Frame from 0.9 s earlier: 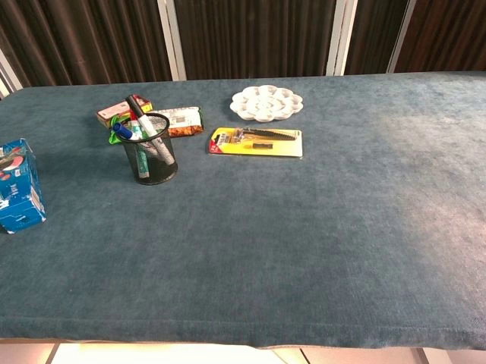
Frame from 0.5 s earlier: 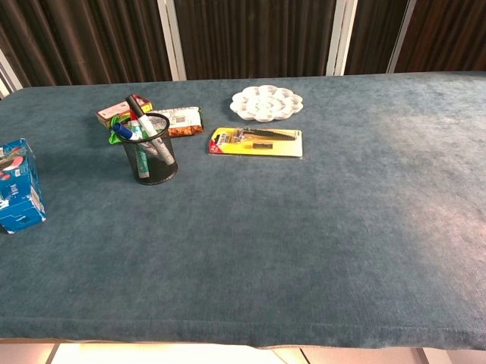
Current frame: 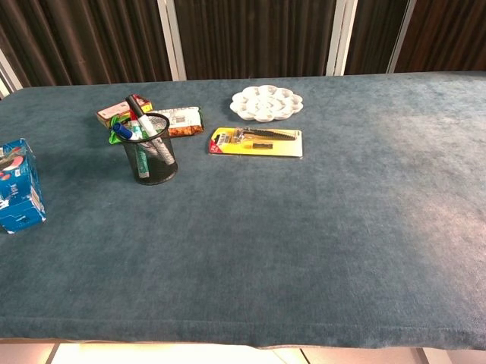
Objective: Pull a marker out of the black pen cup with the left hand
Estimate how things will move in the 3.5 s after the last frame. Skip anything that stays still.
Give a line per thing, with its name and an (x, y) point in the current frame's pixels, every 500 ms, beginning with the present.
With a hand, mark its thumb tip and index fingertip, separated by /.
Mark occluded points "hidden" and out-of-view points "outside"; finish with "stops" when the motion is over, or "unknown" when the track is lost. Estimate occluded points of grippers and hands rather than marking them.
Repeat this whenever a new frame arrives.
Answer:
white marker with blue cap: (140, 142) (140, 142) (140, 142) (139, 141) (133, 130) (130, 97) (203, 104) (212, 167)
left robot hand: outside (120, 131)/(141, 114) (120, 136)/(135, 117) (121, 136)/(128, 122) (115, 122)/(120, 111) (107, 88)/(112, 77) (189, 97)/(193, 86) (224, 127)/(235, 67)

